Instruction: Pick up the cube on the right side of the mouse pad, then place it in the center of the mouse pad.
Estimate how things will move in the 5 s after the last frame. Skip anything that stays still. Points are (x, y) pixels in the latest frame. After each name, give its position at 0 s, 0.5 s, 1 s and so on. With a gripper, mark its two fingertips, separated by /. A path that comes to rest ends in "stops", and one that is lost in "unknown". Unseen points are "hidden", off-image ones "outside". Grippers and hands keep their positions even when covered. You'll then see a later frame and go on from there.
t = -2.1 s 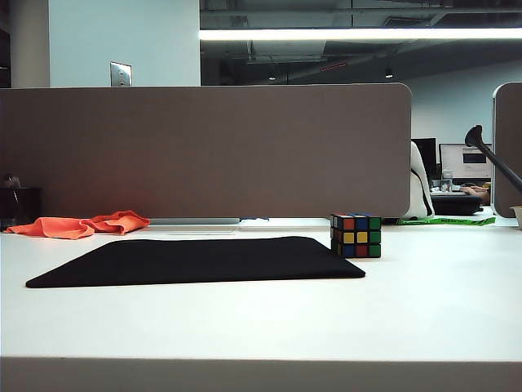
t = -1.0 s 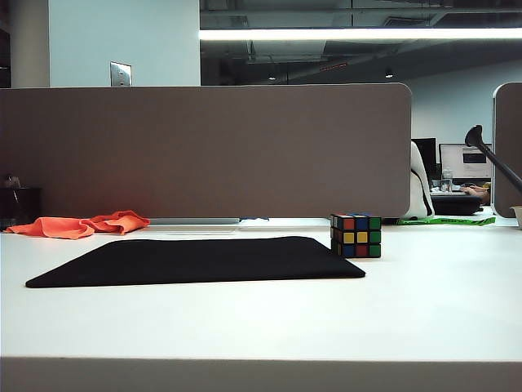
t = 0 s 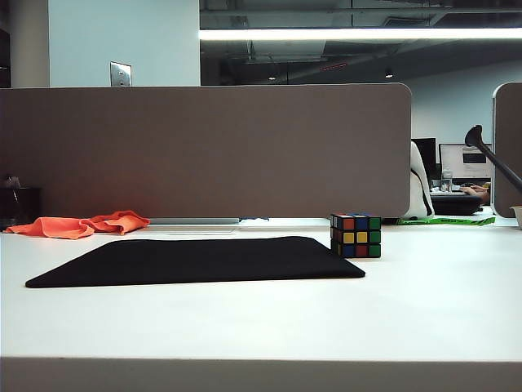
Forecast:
Rubik's cube: (356, 236) (356, 236) (356, 236) (356, 236) (356, 236) (356, 236) (356, 236) (357, 234) (332, 213) (249, 204) (210, 202)
robot's right gripper: outside (386, 122)/(389, 122) (347, 167)/(377, 169) (332, 205)/(385, 208) (328, 218)/(379, 221) (327, 225)/(378, 228) (330, 237)/(380, 240) (337, 237)/(372, 238) (309, 207)/(342, 212) (212, 177)/(249, 183) (179, 208)/(221, 214)

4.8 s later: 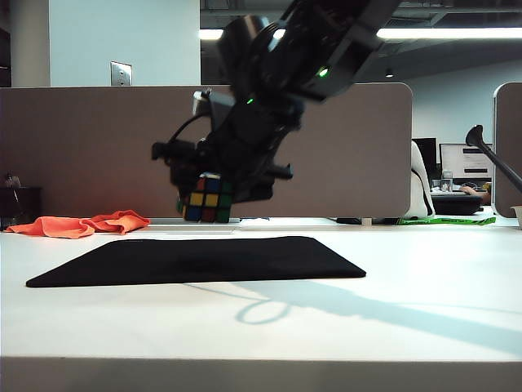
Rubik's cube: (206, 198) (214, 206) (213, 211) (207, 216) (209, 224) (216, 224) (219, 223) (215, 223) (210, 235) stops
robot's right gripper: (182, 197)/(224, 203) (187, 205)/(229, 211) (191, 209)/(232, 216) (183, 214)/(224, 220) (184, 224)/(226, 230) (191, 225)/(232, 231) (194, 219)/(233, 225) (189, 221)/(232, 228) (185, 219)/(234, 228) (188, 221)/(238, 229) (182, 203)/(238, 214)

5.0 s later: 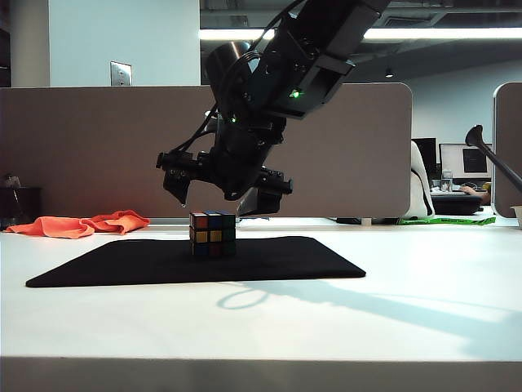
robot's right gripper: (182, 203)/(238, 214) (237, 116)/(269, 120) (328, 83)/(331, 83) (404, 89)/(407, 89) outside outside outside outside outside outside outside

